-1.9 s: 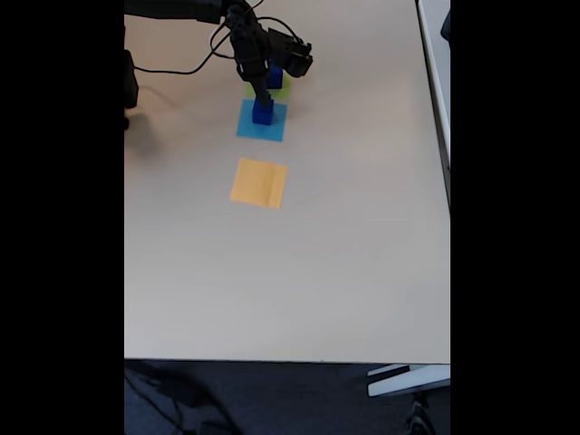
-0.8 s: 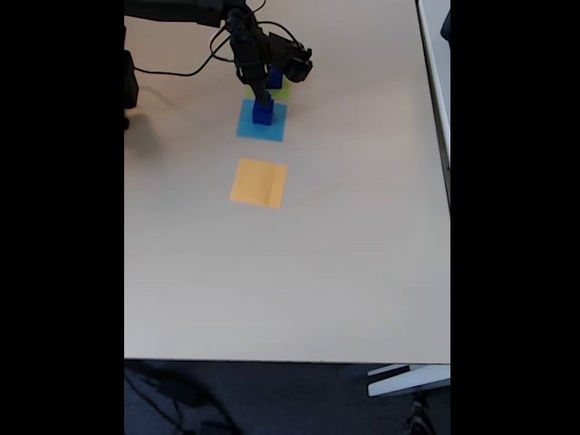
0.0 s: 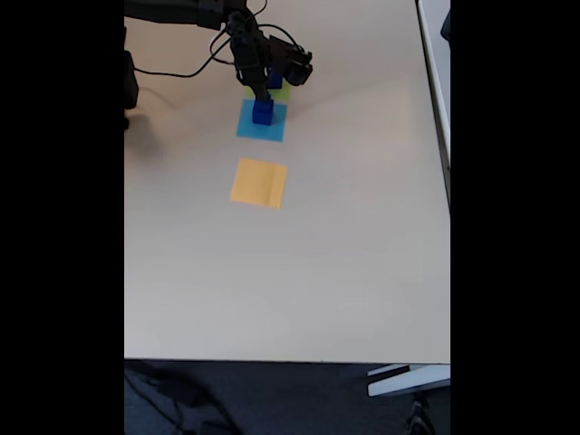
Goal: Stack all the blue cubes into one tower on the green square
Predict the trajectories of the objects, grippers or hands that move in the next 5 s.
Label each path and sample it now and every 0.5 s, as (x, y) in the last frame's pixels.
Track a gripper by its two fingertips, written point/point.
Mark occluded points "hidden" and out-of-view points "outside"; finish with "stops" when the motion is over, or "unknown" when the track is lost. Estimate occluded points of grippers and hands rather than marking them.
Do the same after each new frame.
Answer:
tiny blue cube: (263, 96) (263, 96) (263, 96) (258, 92) (269, 76) (268, 54) (265, 61) (269, 63) stops
gripper: (267, 94)/(266, 101) (267, 95)/(266, 98) (266, 96)/(266, 98) (261, 92)/(261, 94) (274, 77)/(273, 79) (272, 56)/(272, 58) (269, 64)/(269, 66) (275, 63)/(275, 66) (274, 60)/(273, 62) (273, 61)/(273, 63) (273, 62)/(273, 69)

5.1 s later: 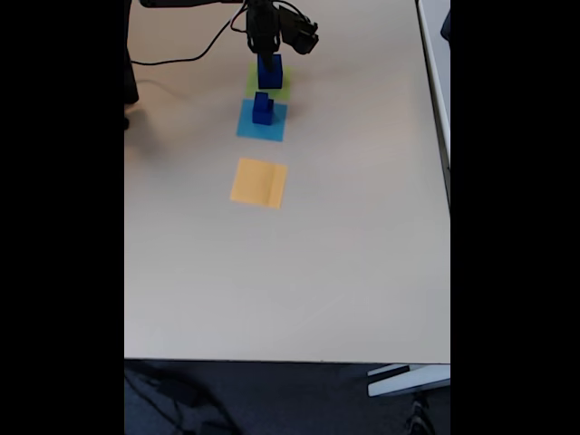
small blue cube: (261, 101) (261, 101) (261, 101) (261, 101) (261, 101) (261, 101) (261, 101) (261, 100) (261, 100) (263, 103) (269, 119)
gripper: (273, 62)/(273, 71) (283, 54)/(283, 68) (299, 59)/(298, 80) (283, 77)/(280, 98) (276, 85)/(274, 104) (271, 89)/(268, 106) (268, 96)/(265, 113) (267, 96)/(265, 109) (265, 97)/(264, 104) (267, 102)/(266, 110) (272, 118)/(271, 126)

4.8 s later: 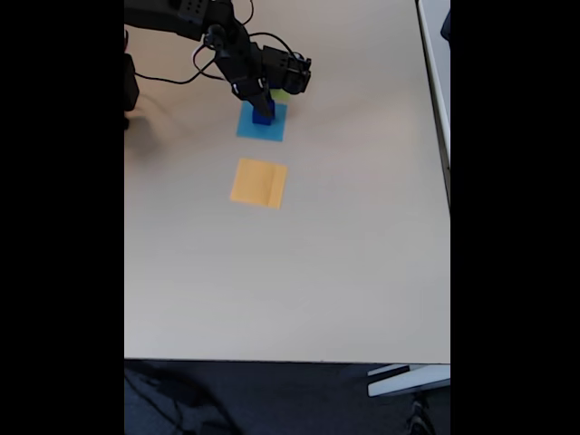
small blue cube: (267, 109) (273, 135) (277, 151) (268, 162) (262, 167) (261, 170) (258, 175) stops
gripper: (273, 108)/(272, 115) (276, 133)/(275, 140) (283, 148)/(282, 156) (270, 159)/(268, 167) (266, 165)/(264, 173) (265, 163)/(263, 171) (263, 169)/(261, 177) (263, 171)/(260, 182) (284, 156)/(282, 173) (306, 110)/(307, 142) (316, 78)/(326, 96)

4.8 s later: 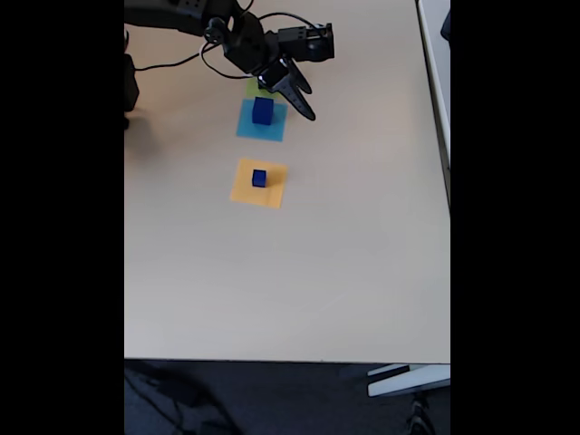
gripper: (314, 93)/(318, 119) (315, 35)/(330, 64) (289, 8)/(295, 44) (284, 32)/(289, 60) (278, 43)/(282, 66) (276, 55)/(280, 78) (276, 59)/(279, 81) (274, 60)/(276, 81) stops

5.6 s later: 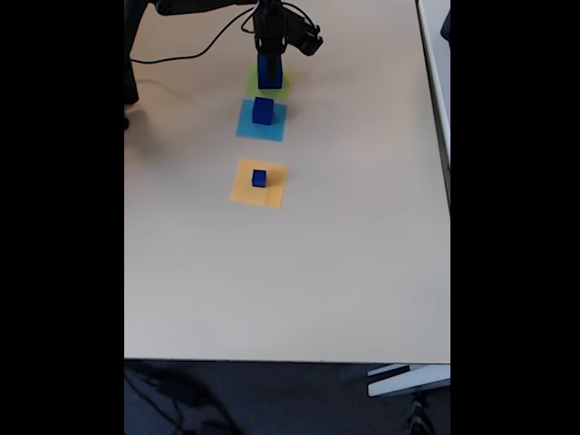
tiny blue cube: (271, 63) (270, 64) (270, 65) (271, 65) (273, 66) (274, 67) (274, 67) (274, 67) (275, 73) (276, 101) (271, 133)
gripper: (273, 65)/(274, 78) (270, 66)/(271, 73) (272, 67)/(272, 75) (272, 67)/(272, 75) (274, 67)/(275, 75) (274, 66)/(275, 74) (275, 65)/(275, 69) (275, 65)/(275, 68) (277, 74)/(277, 76) (279, 99)/(279, 102) (275, 130)/(275, 133)

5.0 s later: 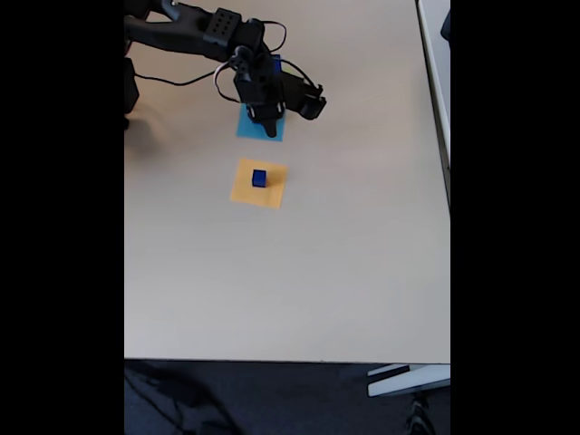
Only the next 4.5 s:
tiny blue cube: (271, 133) (261, 153) (261, 162) (260, 171) stops
gripper: (275, 130)/(275, 133) (265, 152)/(265, 154) (267, 167)/(266, 169) (266, 169)/(265, 172) (264, 169)/(263, 171) (262, 169)/(262, 172) (263, 171)/(262, 173) (260, 171)/(259, 175) (264, 173)/(260, 183) (264, 170)/(260, 181)

